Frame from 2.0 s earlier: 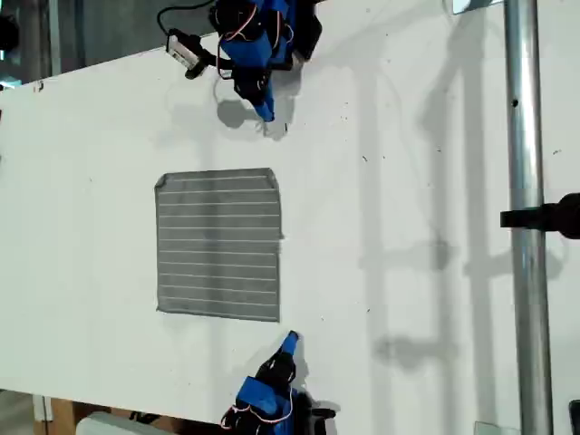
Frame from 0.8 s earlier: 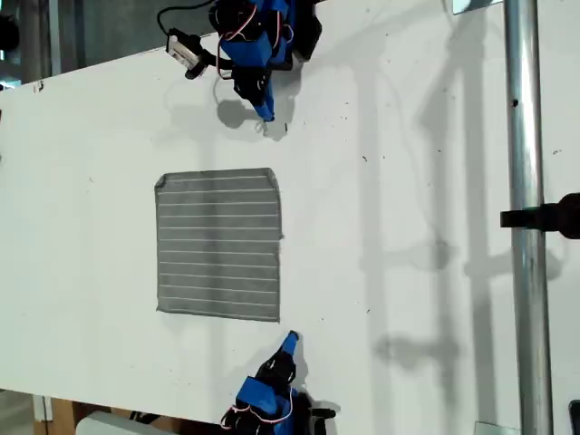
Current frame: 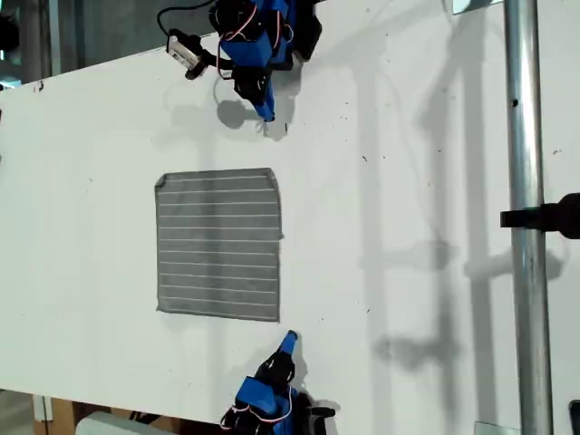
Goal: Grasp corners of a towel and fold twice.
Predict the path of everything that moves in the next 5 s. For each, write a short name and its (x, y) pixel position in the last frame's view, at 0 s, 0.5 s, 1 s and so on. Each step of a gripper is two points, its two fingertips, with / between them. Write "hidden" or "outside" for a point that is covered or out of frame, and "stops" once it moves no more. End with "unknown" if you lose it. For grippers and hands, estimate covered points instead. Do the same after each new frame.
robot's right gripper: (269, 114)/(269, 113) (270, 114)/(270, 114) (270, 114)/(270, 114) (272, 115)/(272, 115) (249, 137)/(249, 137) (253, 143)/(233, 125) (278, 154)/(256, 135) (282, 166)/(270, 156) (266, 173)/(265, 173) (233, 151)/(232, 151) (221, 111)/(223, 107)

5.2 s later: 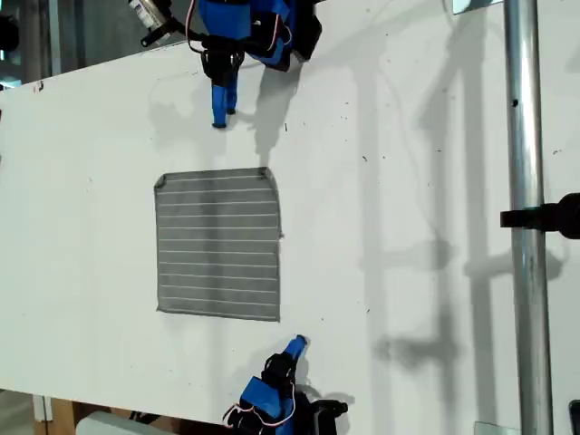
robot's left gripper: (302, 340)/(302, 340) (301, 339)/(301, 339) (301, 339)/(301, 339) (301, 339)/(301, 339) (301, 339)/(301, 339) (301, 339)/(301, 339) (299, 337)/(299, 337) (268, 339)/(268, 339) (255, 335)/(256, 334) (265, 330)/(278, 313) (279, 320)/(287, 304)
robot's right gripper: (228, 118)/(237, 104) (215, 125)/(217, 121) (216, 161)/(196, 144) (223, 174)/(202, 156) (249, 176)/(230, 158) (258, 180)/(255, 176) (258, 179)/(258, 179) stops

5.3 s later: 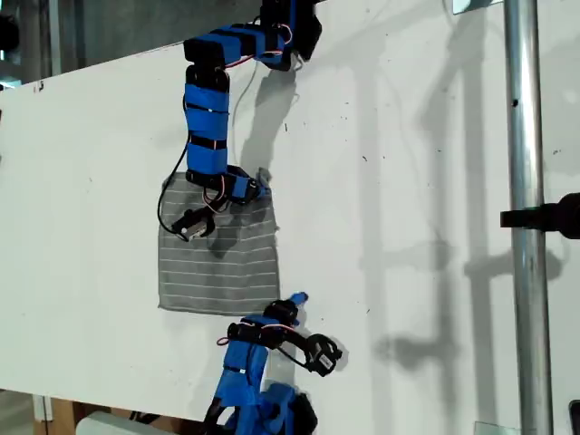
gray striped towel: (218, 244) (218, 244) (218, 244) (218, 244) (218, 244) (218, 244) (218, 243) (229, 241) (252, 241) (236, 243) (220, 245)
robot's left gripper: (297, 317)/(306, 300) (285, 314)/(286, 313) (259, 333)/(259, 333) (253, 337)/(256, 328) (240, 332)/(245, 306) (247, 318)/(255, 291) (261, 309)/(266, 292) (260, 300)/(260, 300) (316, 313)/(316, 312) (277, 310)/(278, 310) (206, 309)/(206, 309)
robot's right gripper: (259, 179)/(259, 179) (259, 179)/(259, 179) (259, 179)/(259, 179) (259, 179)/(259, 179) (260, 179)/(259, 179) (260, 179)/(259, 179) (260, 179)/(259, 179) (264, 179)/(264, 178) (319, 173)/(318, 172) (280, 184)/(280, 184) (202, 182)/(202, 182)

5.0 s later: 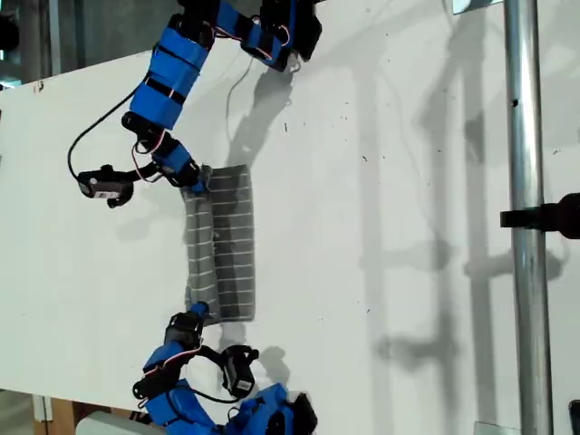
gray striped towel: (220, 245) (229, 243) (228, 240) (229, 236) (230, 232) (230, 229) (230, 228) (234, 221) (250, 175) (257, 171) (259, 198)
robot's left gripper: (206, 309)/(206, 309) (231, 306)/(231, 306) (236, 311)/(237, 302) (234, 341)/(237, 318) (288, 328)/(288, 328) (313, 340)/(313, 340) stops
robot's right gripper: (202, 182)/(202, 182) (234, 183)/(234, 183) (235, 178)/(234, 176) (221, 147)/(214, 122) (242, 109)/(247, 83) (233, 119)/(238, 89) (227, 153)/(232, 124) (231, 178)/(232, 173) (237, 113)/(237, 113) (247, 180)/(247, 180) (250, 199)/(248, 191)

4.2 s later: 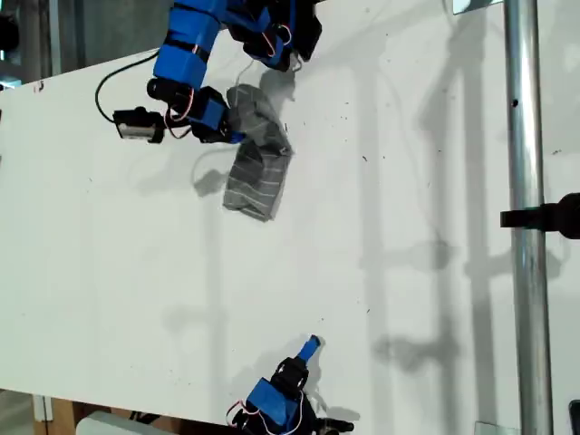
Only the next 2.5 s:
gray striped towel: (256, 155) (258, 182) (260, 208) (264, 218) stops
robot's right gripper: (238, 131)/(238, 130) (252, 189)/(252, 189) (237, 208)/(233, 190) (235, 199)/(232, 188) (248, 168)/(247, 163) (260, 117)/(260, 114)

